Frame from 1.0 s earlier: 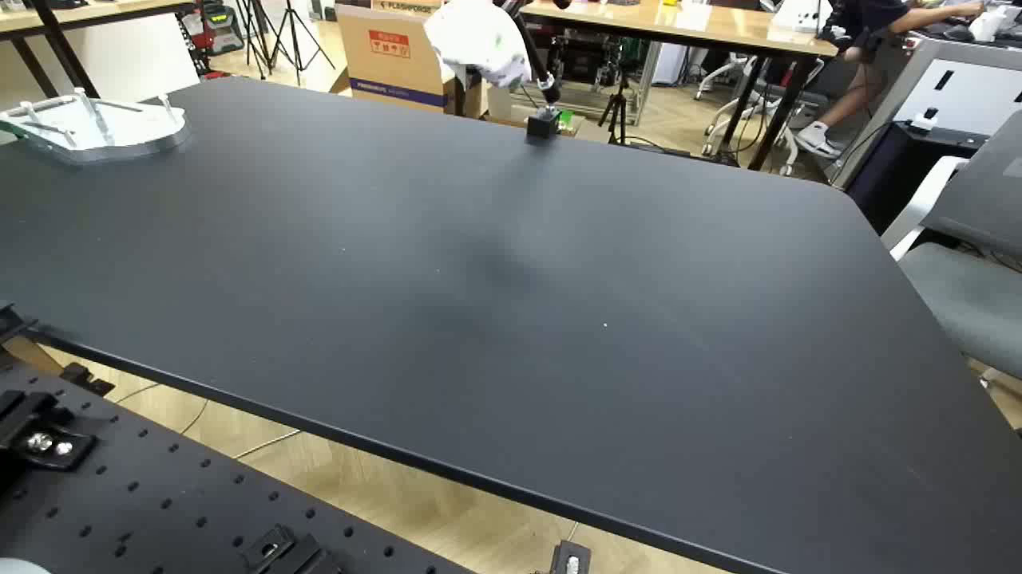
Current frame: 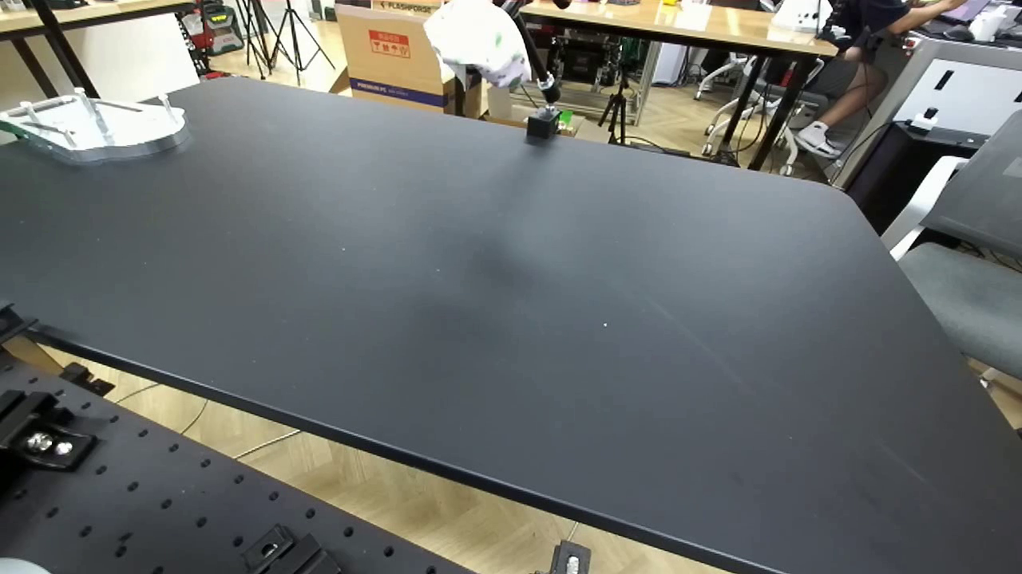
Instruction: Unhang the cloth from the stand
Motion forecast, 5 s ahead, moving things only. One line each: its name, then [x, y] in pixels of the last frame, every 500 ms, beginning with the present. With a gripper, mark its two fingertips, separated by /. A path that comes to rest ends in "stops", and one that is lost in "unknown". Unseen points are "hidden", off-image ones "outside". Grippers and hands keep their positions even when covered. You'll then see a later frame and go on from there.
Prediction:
white patterned cloth: [477, 41] [477, 41] [477, 41] [477, 42] [475, 45] [464, 39] [438, 26] [422, 49] [381, 121] [351, 183] [361, 198]
black two-finger gripper: outside outside outside [446, 17]/[505, 20] [464, 21]/[483, 24] [466, 18]/[474, 19] outside [360, 49]/[368, 49] [339, 111]/[347, 109] [343, 129]/[356, 127] [369, 120]/[391, 118]

